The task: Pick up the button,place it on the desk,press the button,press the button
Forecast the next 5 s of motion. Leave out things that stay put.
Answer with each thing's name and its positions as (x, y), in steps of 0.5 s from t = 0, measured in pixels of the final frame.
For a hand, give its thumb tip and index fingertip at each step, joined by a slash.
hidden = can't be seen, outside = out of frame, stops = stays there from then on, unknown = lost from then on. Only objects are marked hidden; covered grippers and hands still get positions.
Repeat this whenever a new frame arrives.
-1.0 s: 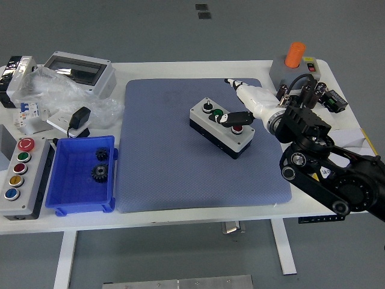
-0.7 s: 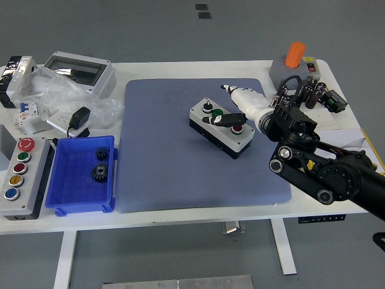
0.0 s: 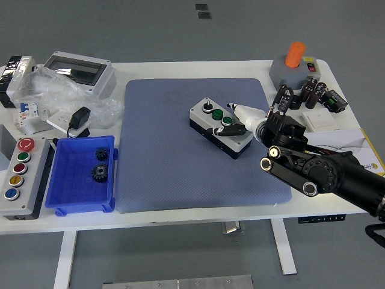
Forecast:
grey push-button box: (221, 128) (221, 128) (220, 131) (199, 139) (183, 154) (194, 152) stops
white five-fingered robot hand: (208, 131)/(227, 105) (205, 135)/(224, 107) (212, 143)/(226, 111) (189, 153)/(202, 118) (181, 169)/(179, 133) (192, 166)/(191, 132) (192, 170)/(189, 135) (194, 165)/(181, 128) (194, 179)/(174, 138) (178, 184)/(162, 134) (208, 162)/(196, 112)

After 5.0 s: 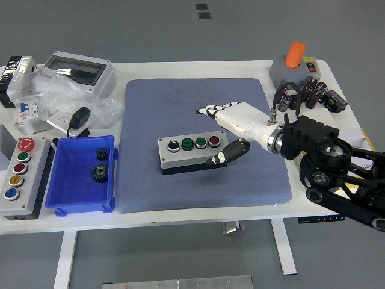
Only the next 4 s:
white five-fingered robot hand: (208, 162)/(196, 112) (220, 168)/(207, 119) (226, 163)/(206, 130) (230, 159)/(211, 136) (233, 163)/(216, 141) (217, 148)/(199, 126) (217, 104)/(211, 72) (197, 126)/(205, 72) (189, 137)/(196, 80)

